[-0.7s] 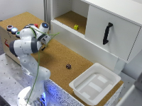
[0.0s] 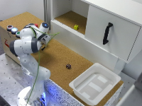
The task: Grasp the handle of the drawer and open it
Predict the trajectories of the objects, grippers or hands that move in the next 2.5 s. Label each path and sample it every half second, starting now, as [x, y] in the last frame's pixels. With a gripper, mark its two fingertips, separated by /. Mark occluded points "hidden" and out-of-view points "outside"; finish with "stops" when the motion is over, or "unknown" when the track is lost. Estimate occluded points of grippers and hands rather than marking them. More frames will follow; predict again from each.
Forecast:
wooden drawer: [32, 42] [34, 43] [35, 44] [36, 46] [38, 47] [39, 48]
gripper: [41, 41]/[39, 40] [42, 42]/[40, 40] [44, 43]/[43, 42] [46, 44]/[44, 43] [48, 46]/[46, 44] [49, 46]/[47, 45]

